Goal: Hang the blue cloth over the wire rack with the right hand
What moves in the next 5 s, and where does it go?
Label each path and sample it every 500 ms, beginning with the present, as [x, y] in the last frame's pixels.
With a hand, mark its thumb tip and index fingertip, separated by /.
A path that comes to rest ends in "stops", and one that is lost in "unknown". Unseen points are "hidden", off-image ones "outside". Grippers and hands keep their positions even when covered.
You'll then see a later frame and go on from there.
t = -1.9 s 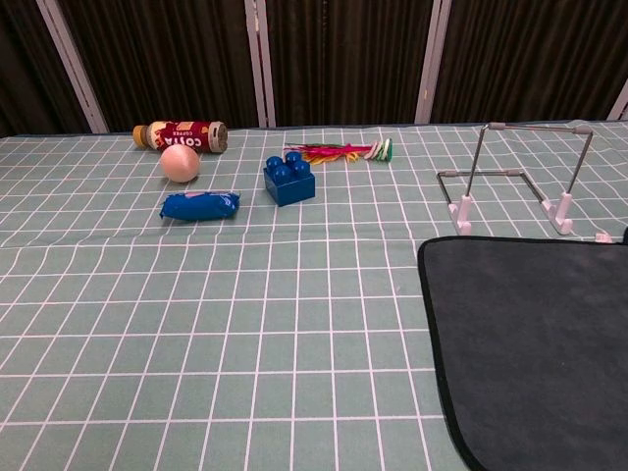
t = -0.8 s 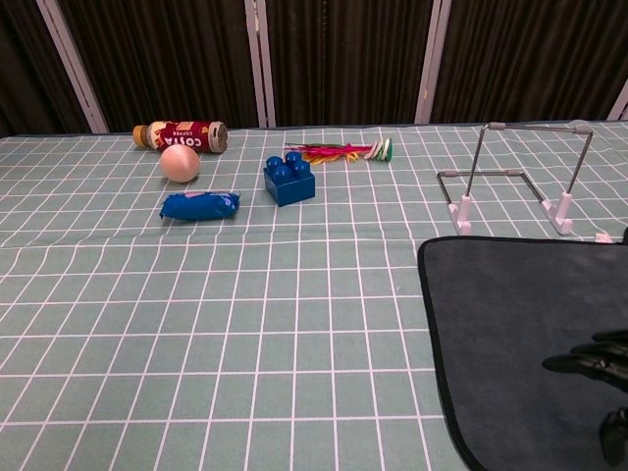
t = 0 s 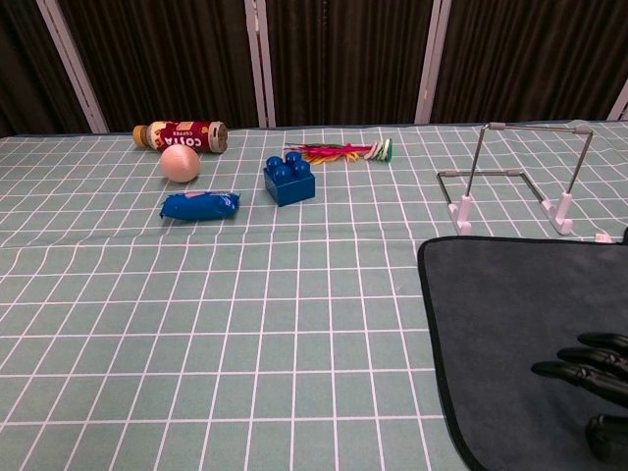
blue and grey cloth: [551, 351] [551, 351] [551, 351] [551, 350] [548, 340] [545, 317] [543, 301] [540, 291] [540, 285] stops
right robot hand: [601, 456]/[533, 368] [609, 448]/[539, 361] [613, 444]/[542, 357] [619, 442]/[538, 346] [597, 394]/[521, 307] [570, 327]/[510, 260] [543, 281]/[517, 251] [526, 255]/[514, 240] [523, 246]/[513, 233] [523, 245]/[516, 232] [530, 248]/[508, 230]

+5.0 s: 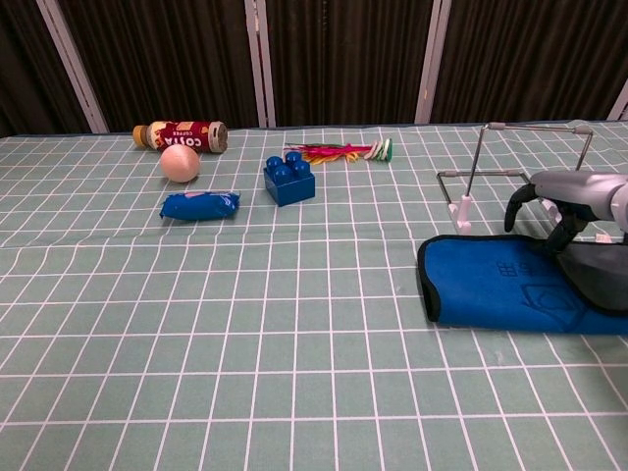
right robot hand: [530, 248]/[508, 230] [556, 250]/[525, 213] [597, 267]/[567, 222] [608, 290]/[574, 241] [604, 296]/[568, 247] [607, 290]/[569, 245] [619, 287]/[578, 243] [626, 277]/[611, 231] outside [621, 235]/[584, 130] [524, 246]/[461, 176]

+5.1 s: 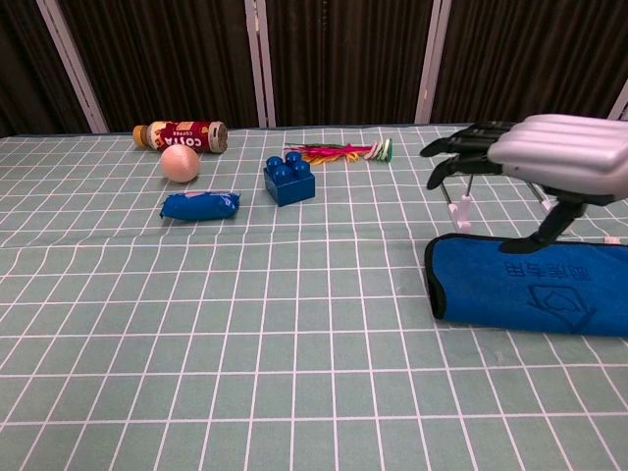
blue and grey cloth: [547, 286] [547, 286] [547, 286] [547, 286] [548, 286] [551, 287] [551, 285] [515, 253] [526, 110] [595, 136] [554, 131]
right robot hand: [499, 248]/[430, 187] [455, 287]/[401, 263] [468, 292]/[425, 278] [471, 291]/[433, 282] [478, 291]/[444, 282] [479, 291]/[457, 283] [482, 280]/[463, 265] [487, 160]/[474, 123] [603, 2]/[608, 0] outside [600, 51]/[613, 9]

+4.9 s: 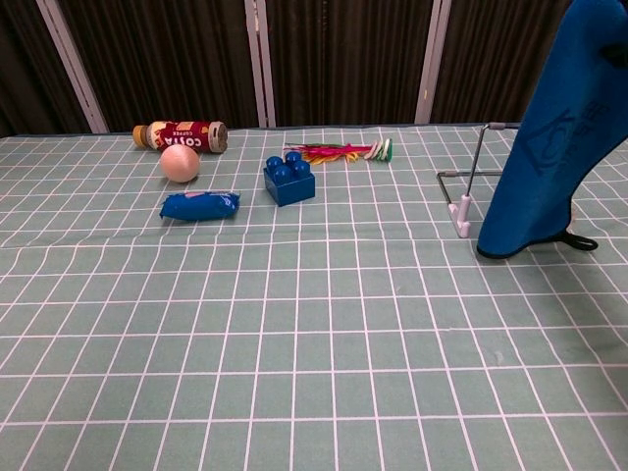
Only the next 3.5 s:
blue and grey cloth: [555, 132] [550, 126] [543, 120] [538, 120] [534, 123] [531, 153] [529, 168] [529, 170]
right robot hand: [603, 52]/[616, 10] [589, 46]/[598, 8] [568, 43]/[574, 9] [548, 46]/[549, 13] [535, 52]/[538, 17] [529, 75]/[531, 5] [532, 57]/[542, 0] outside

